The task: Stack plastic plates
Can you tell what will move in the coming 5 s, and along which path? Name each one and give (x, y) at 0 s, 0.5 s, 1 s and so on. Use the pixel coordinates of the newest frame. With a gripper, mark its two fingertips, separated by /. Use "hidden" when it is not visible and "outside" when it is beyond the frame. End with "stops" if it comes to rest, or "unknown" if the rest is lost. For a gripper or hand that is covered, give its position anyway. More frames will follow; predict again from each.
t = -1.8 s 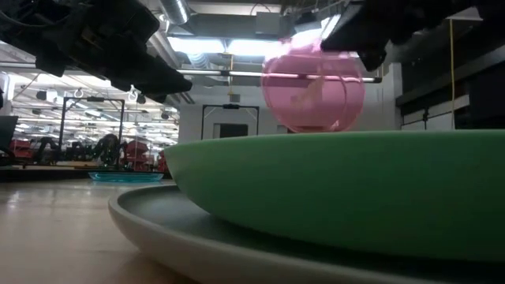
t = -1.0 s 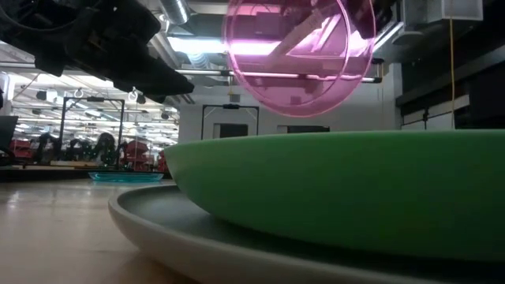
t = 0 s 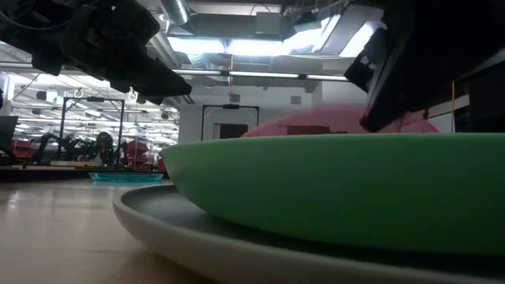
translucent yellow-green plate: hidden hidden hidden hidden hidden hidden hidden hidden hidden (254, 123) (277, 126)
robot's right gripper: (365, 117)/(365, 117) (381, 130)/(364, 141) (331, 90)/(320, 105) (279, 122)/(284, 124) (275, 154)/(284, 156) (277, 180)/(286, 181) (279, 181)/(282, 181) (265, 171)/(265, 171) (261, 156)/(261, 156) (265, 113)/(265, 113) (282, 75)/(282, 75)

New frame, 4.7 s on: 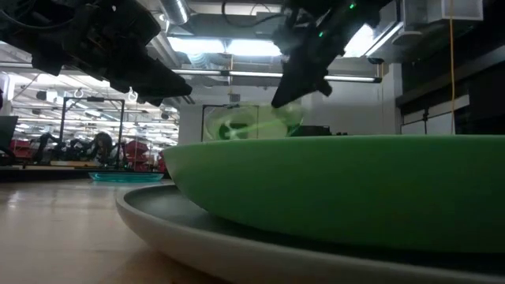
translucent yellow-green plate: (254, 123) (292, 127) (330, 132) (339, 139) (333, 148) hidden hidden hidden hidden hidden hidden
robot's right gripper: (273, 99)/(273, 99) (292, 64)/(292, 64) (312, 98)/(312, 98) (315, 121)/(315, 121) (315, 131)/(314, 134) (341, 83)/(335, 99) (440, 76)/(421, 95) outside outside outside outside

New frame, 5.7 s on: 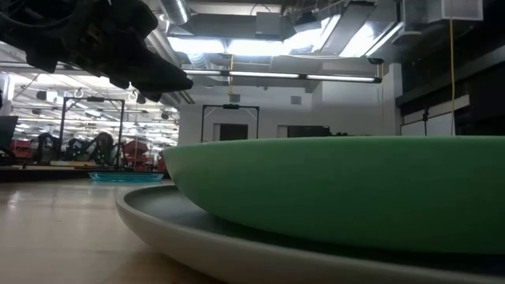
translucent orange plate: hidden hidden hidden (457, 34) (355, 92) (325, 125) hidden hidden hidden hidden hidden
robot's left gripper: (192, 84)/(186, 78) (193, 82)/(187, 76) (193, 81)/(187, 75) (193, 81)/(187, 75) (193, 82)/(187, 75) (192, 81)/(186, 75) (192, 81)/(186, 75) (190, 84)/(185, 77) (161, 119)/(161, 120) (149, 140)/(152, 144) (136, 170)/(140, 175)
robot's right gripper: outside outside outside (489, 57)/(489, 57) (365, 90)/(365, 90) (357, 120)/(357, 120) (358, 129)/(360, 134) (356, 72)/(354, 88) (364, 27)/(364, 36) (352, 39)/(354, 46) (353, 40)/(355, 48)

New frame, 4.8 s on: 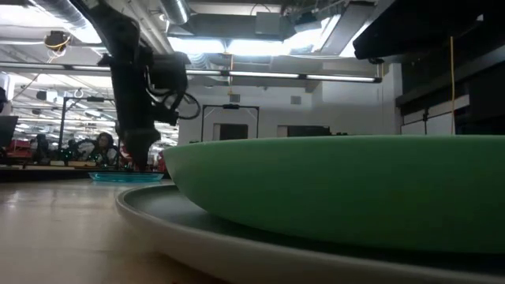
translucent blue plate: (126, 177) (126, 177) (126, 177) (147, 176) (175, 170) (228, 120) (281, 71) (330, 90) hidden hidden hidden
robot's left gripper: (140, 163)/(143, 168) (138, 173)/(141, 179) (141, 176)/(142, 178) (150, 171)/(150, 171) (156, 156)/(156, 157) (185, 96)/(184, 97) (217, 49)/(216, 49) (263, 74)/(262, 74) (272, 80)/(257, 81) (210, 21)/(192, 14) (168, 29)/(155, 21)
robot's right gripper: (352, 39)/(355, 48) (353, 40)/(355, 49) (353, 41)/(355, 49) (353, 40)/(355, 49) (349, 45)/(354, 55) (349, 45)/(353, 54) (349, 46)/(353, 54) (349, 46)/(353, 55) (348, 52)/(353, 59) (350, 54)/(354, 61) (333, 78)/(336, 80)

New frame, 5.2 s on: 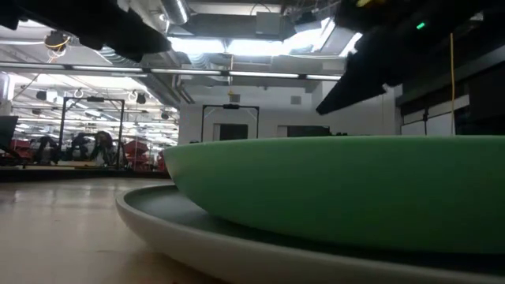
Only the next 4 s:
robot's left gripper: (170, 45)/(162, 40) (175, 56)/(170, 52) (154, 77)/(150, 72) (142, 72)/(137, 66) (133, 70)/(128, 65) (134, 78)/(129, 72) stops
robot's right gripper: (317, 104)/(319, 102) (309, 116)/(309, 115) (340, 87)/(339, 92) (377, 72)/(376, 73) (389, 74)/(389, 74) stops

